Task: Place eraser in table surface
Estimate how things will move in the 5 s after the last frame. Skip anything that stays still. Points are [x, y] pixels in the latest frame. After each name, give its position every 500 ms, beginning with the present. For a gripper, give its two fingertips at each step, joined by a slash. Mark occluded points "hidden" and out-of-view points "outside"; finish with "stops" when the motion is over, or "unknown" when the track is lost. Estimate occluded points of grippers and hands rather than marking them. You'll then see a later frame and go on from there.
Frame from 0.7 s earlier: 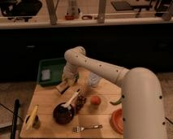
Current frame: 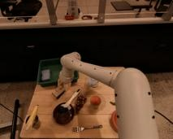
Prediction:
wooden eraser with black felt: [59, 93] [58, 95] [57, 96] [57, 97] [57, 97] [58, 96] [58, 96] stops
robot's right gripper: [62, 90]/[61, 90] [62, 93]/[61, 93] [61, 95]/[60, 94] [61, 96]/[59, 95] [64, 99]/[56, 92] [67, 100]/[54, 90] [67, 100]/[54, 90] [67, 99]/[54, 89] [67, 99]/[55, 89] stops

